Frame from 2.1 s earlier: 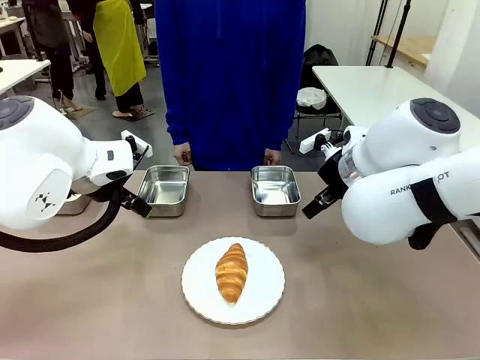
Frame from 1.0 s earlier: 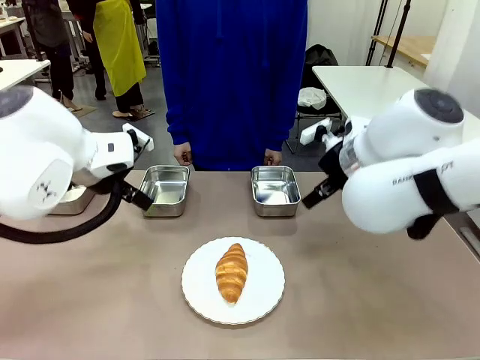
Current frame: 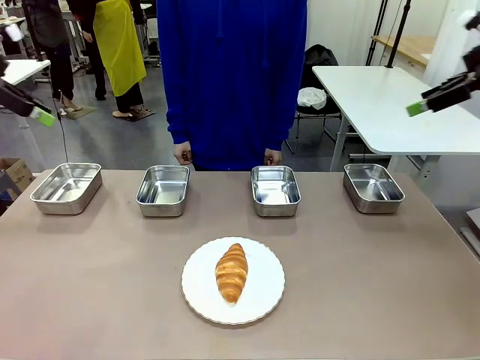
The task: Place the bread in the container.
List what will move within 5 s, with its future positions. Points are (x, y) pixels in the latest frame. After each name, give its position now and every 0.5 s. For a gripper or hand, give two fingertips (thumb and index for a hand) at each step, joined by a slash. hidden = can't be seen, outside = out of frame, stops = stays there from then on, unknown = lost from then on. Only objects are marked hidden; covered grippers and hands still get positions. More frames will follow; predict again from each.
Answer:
hand on the left: (191, 160)/(185, 160) (191, 160)/(185, 161) (191, 160)/(186, 161) (191, 160)/(186, 161) (191, 160)/(186, 161) (192, 160)/(187, 161) (193, 160)/(187, 160) (196, 162)/(190, 162) (202, 164)/(197, 164) (195, 159)/(190, 159) (188, 157)/(183, 157)
hand on the right: (265, 164)/(270, 164) (265, 164)/(270, 164) (265, 164)/(271, 164) (266, 163)/(271, 164) (267, 163)/(272, 164) (267, 153)/(272, 164) (268, 144)/(272, 165) stops
robot's left gripper: (56, 124)/(54, 114) (19, 118)/(22, 115) stops
robot's right gripper: (423, 99)/(409, 110) (450, 106)/(438, 114) (459, 103)/(448, 108) (460, 106)/(449, 111) (461, 106)/(449, 110) (460, 106)/(449, 110) (460, 106)/(449, 110) (460, 106)/(449, 110) (461, 106)/(449, 110) (455, 101)/(443, 105) (380, 93)/(349, 95)

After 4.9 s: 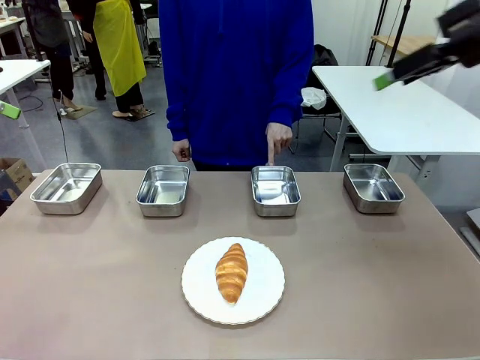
croissant: (232, 273) (232, 273) (232, 273) (232, 273) (232, 273) (232, 273) (232, 273) (232, 273) (233, 272) (235, 263) (245, 218)
robot's right gripper: (400, 83)/(374, 85) (314, 159)/(271, 158) (307, 166)/(264, 166) (294, 178)/(252, 177) (264, 230)/(223, 227) (247, 258)/(207, 255) (249, 272)/(209, 271) (248, 278)/(213, 277) (244, 275)/(220, 275) (244, 274)/(221, 274) (253, 224)/(230, 224)

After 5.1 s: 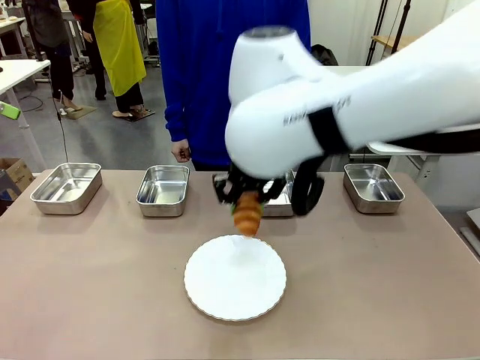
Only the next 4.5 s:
croissant: (247, 209) (277, 169) (277, 174) (272, 178) (268, 186) (266, 192) stops
hand on the right: outside (268, 144)/(271, 165) outside outside (268, 144)/(271, 165) (268, 144)/(271, 165) (268, 144)/(271, 165) (270, 147)/(273, 161) (268, 154)/(272, 159) (266, 157)/(271, 158)
robot's right gripper: (259, 208)/(235, 209) (290, 160)/(269, 162) (283, 176)/(265, 177) (281, 178)/(262, 179) (287, 171)/(258, 173) (286, 172)/(258, 174) (286, 172)/(258, 174) (302, 149)/(270, 151) (341, 174)/(303, 180) (342, 195)/(304, 203)

